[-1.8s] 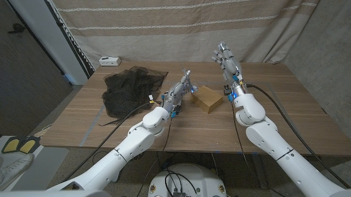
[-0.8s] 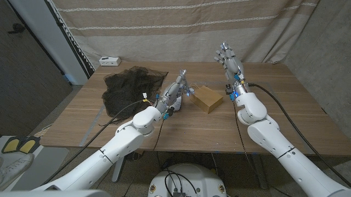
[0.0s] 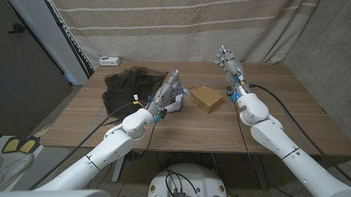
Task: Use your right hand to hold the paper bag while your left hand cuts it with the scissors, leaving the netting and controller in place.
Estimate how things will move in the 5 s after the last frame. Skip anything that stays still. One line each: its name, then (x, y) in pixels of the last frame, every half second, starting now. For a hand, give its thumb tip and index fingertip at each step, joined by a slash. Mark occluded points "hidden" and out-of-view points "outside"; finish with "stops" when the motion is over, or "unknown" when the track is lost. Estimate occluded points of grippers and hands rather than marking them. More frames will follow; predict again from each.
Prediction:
scissors: (178, 82) (172, 84) (169, 87) (167, 89) (166, 91) (165, 92) (163, 93) (163, 93) stops
left robot hand: (182, 96)/(177, 70) (176, 97)/(172, 71) (172, 100)/(168, 73) (170, 102)/(167, 76) (168, 105)/(166, 78) (167, 107)/(165, 80) (165, 108)/(163, 81) (164, 108)/(163, 81) (164, 109)/(162, 82) stops
right robot hand: (215, 62)/(222, 47) (214, 66)/(220, 50) (214, 70)/(217, 54) (218, 73)/(217, 58) (218, 77)/(212, 64) (208, 70)/(219, 64) (205, 74)/(219, 68) (201, 80)/(216, 72) (198, 86)/(212, 76) (196, 90)/(210, 79) (195, 93)/(209, 81)

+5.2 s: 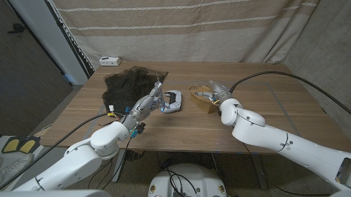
brown paper bag: (206, 99) (206, 99) (206, 99) (205, 99) (205, 99) (206, 101) (209, 100) (211, 100) (211, 98) (211, 94) (210, 90)
right robot hand: (195, 94)/(208, 82) (195, 96)/(207, 83) (194, 99)/(206, 85) (195, 101)/(206, 86) (199, 103)/(206, 87) (203, 104)/(206, 89) (204, 103)/(203, 91) (204, 101)/(201, 92) (206, 96)/(202, 89) (208, 92)/(204, 85) (208, 87)/(204, 81)

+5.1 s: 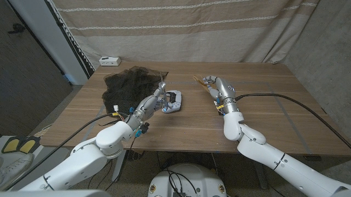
brown paper bag: (210, 89) (208, 86) (204, 83) (201, 81) (198, 79) (195, 77) (194, 76) stops
scissors: (164, 94) (166, 94) (169, 94) (173, 94) (176, 94) (179, 95) (181, 95) (182, 96) stops
left robot hand: (165, 110)/(164, 83) (167, 110)/(167, 83) (169, 110)/(170, 83) (171, 110)/(173, 83) (174, 110)/(177, 83) (176, 110)/(180, 83) (177, 110)/(182, 84) (179, 110)/(184, 84) (181, 111)/(186, 85) stops
right robot hand: (208, 86)/(203, 80) (207, 84)/(203, 78) (205, 81)/(199, 75) (202, 80)/(195, 73) (198, 79)/(192, 73) (196, 78)/(189, 73) (195, 78)/(187, 73) (194, 77)/(186, 73) (193, 77)/(185, 74) stops

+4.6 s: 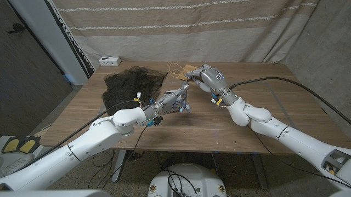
left robot hand: (181, 111)/(187, 85) (181, 112)/(188, 86) (182, 112)/(188, 87) (182, 112)/(189, 87) (182, 112)/(190, 88) (182, 112)/(191, 91) (183, 112)/(193, 93) (183, 112)/(195, 94) stops

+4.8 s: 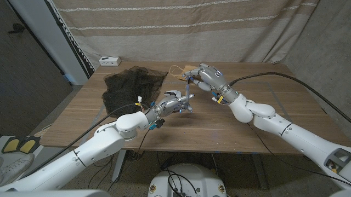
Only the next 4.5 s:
scissors: (187, 95) (185, 96) (183, 97) (181, 97) (180, 98) (180, 98) (180, 98) (180, 99) (179, 100) (178, 102)
left robot hand: (180, 112)/(194, 96) (180, 113)/(192, 97) (179, 114)/(190, 98) (177, 115)/(188, 97) (176, 116)/(186, 97) (175, 117)/(186, 98) (175, 117)/(185, 99) (174, 118)/(184, 100) (173, 118)/(183, 100) (172, 118)/(181, 101)
right robot hand: (190, 78)/(182, 75) (189, 78)/(180, 76) (187, 79)/(179, 76) (186, 79)/(177, 76) (185, 79)/(176, 76) (186, 78)/(178, 74) (187, 77)/(180, 73) (187, 76)/(181, 71) (187, 75)/(181, 68) (186, 74)/(180, 66)

